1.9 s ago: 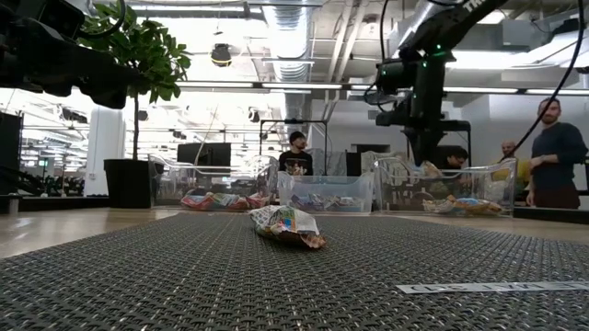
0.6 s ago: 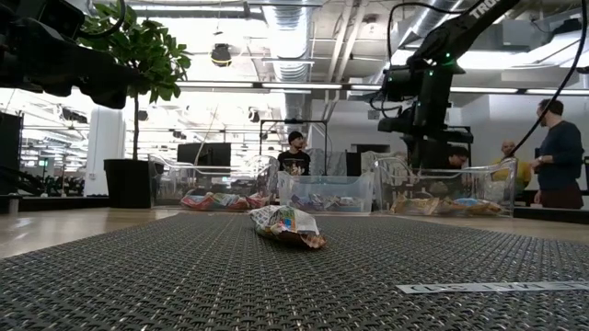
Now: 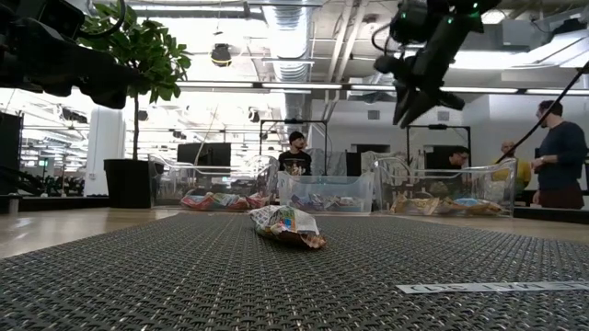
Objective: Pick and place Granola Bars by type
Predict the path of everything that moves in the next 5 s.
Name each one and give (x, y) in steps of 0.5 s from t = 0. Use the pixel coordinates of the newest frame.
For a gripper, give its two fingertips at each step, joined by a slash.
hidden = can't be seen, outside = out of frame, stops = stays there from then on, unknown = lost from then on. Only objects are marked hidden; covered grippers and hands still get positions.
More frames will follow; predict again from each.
robot's right gripper: (395, 125)/(400, 128) (373, 102)/(378, 106) (339, 62)/(351, 80) (321, 25)/(326, 53) (308, 42)/(310, 70) (282, 48)/(305, 77) (285, 44)/(324, 71) (264, 109)/(306, 132) (266, 185)/(309, 198) (269, 206)/(308, 216) (280, 209)/(298, 213)

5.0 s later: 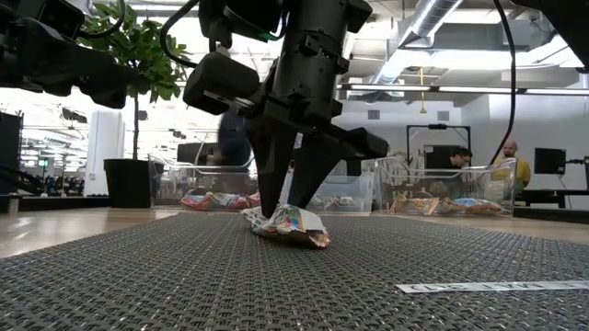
granola bar in colorful white wrapper: (289, 225) (283, 220) (278, 122) (273, 24) (319, 21) (378, 42) (436, 62) (436, 91) (421, 121) (410, 149) (411, 170)
robot's right gripper: (280, 209)/(298, 213) (283, 208)/(283, 208) (257, 150)/(258, 150) (268, 22)/(268, 22) (297, 1)/(297, 1) (353, 23)/(353, 23) (424, 53)/(424, 53) (461, 87)/(461, 87) (428, 109)/(428, 109) (400, 139)/(400, 139) (403, 163)/(403, 163)

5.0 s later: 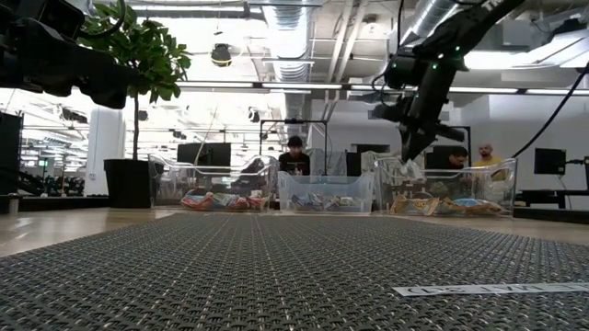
granola bar in colorful white wrapper: (411, 170) (417, 179) (422, 188) (427, 194) (430, 196) stops
robot's right gripper: (403, 163)/(403, 163) (417, 183)/(417, 183) (420, 185)/(421, 185) (413, 174)/(424, 176) (393, 96)/(403, 104) outside outside/(450, 8) (503, 22)/(479, 39) (505, 58)/(483, 71) (506, 71)/(486, 82) (487, 71)/(472, 82)

